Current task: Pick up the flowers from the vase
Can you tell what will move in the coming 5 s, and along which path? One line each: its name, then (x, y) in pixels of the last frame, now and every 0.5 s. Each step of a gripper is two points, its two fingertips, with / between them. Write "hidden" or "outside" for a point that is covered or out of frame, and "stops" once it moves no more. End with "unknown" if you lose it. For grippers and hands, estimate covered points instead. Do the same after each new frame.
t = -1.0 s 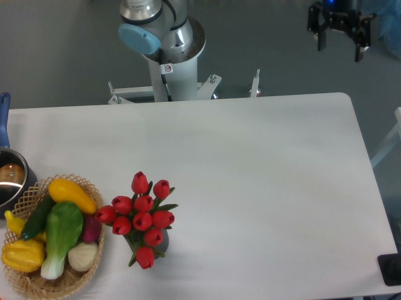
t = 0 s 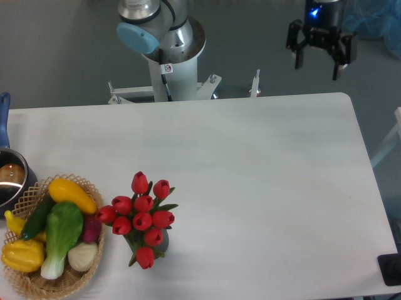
gripper: (333, 78)/(299, 69) (307, 99)/(271, 89) (273, 126)/(237, 111) (244, 167)/(212, 146) (223, 187)/(191, 162) (206, 200)/(176, 174) (185, 212)/(157, 183) (171, 219)/(145, 189) (160, 223)/(135, 191) (152, 229)/(128, 196) (148, 227)/(129, 201)

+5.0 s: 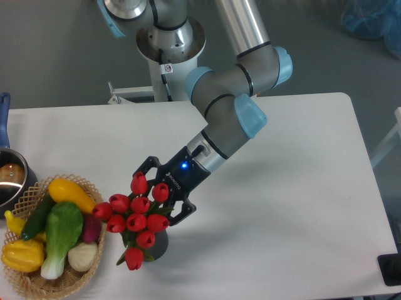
red tulip bouquet: (135, 219) (133, 218) (132, 217) (131, 217) (130, 214) (134, 207) (136, 199) (133, 194) (129, 181) (126, 169) (140, 161)
gripper: (148, 227)/(129, 201) (147, 224)/(131, 203) (145, 222)/(133, 206) (144, 221)/(135, 209) (142, 219)/(133, 207) (147, 214)/(138, 202) (147, 208)/(138, 196) (142, 206)/(132, 193) (143, 200)/(132, 187) (137, 187)/(125, 173) (133, 177)/(120, 164)

